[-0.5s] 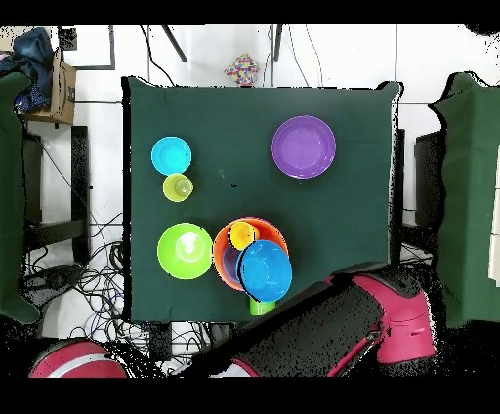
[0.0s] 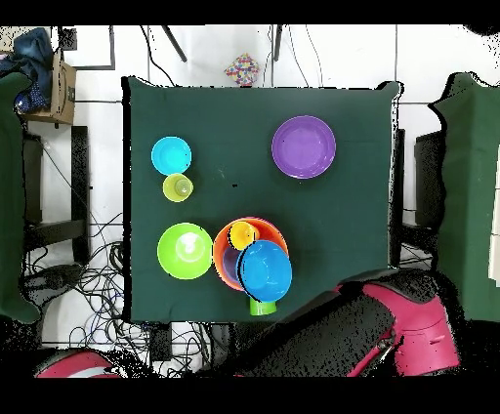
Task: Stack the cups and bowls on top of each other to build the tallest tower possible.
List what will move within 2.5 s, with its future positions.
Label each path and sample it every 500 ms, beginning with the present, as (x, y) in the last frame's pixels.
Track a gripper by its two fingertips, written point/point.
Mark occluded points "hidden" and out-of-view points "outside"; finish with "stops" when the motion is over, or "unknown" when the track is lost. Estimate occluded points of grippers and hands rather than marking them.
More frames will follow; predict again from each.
gripper: (362, 297)/(380, 291) (380, 292)/(398, 285) (387, 268)/(406, 260) (383, 255)/(400, 247) (375, 246)/(391, 238) (368, 245)/(383, 237)

